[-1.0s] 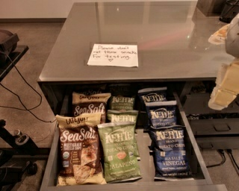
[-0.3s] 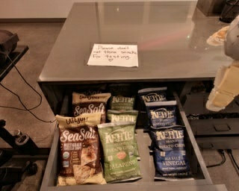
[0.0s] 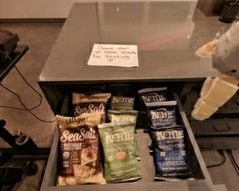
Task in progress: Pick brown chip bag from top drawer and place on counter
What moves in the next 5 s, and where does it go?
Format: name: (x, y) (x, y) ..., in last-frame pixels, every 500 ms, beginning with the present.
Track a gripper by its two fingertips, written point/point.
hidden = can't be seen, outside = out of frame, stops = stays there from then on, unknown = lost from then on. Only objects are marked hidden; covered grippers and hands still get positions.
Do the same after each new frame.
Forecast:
brown sea salt chip bag: (80, 150) (80, 150) (80, 150) (80, 150) (80, 150) (80, 150) (80, 150) (80, 150) (80, 150) (78, 153) (75, 149)
robot gripper: (197, 118)/(197, 53) (152, 125)/(157, 68) (106, 131)/(116, 80) (78, 139)/(87, 87) (78, 143)/(84, 90) (82, 144)/(82, 94) (86, 145)/(79, 98) (87, 145)/(82, 104) (87, 146)/(84, 112) (78, 136)/(77, 123) (71, 130)/(70, 122)

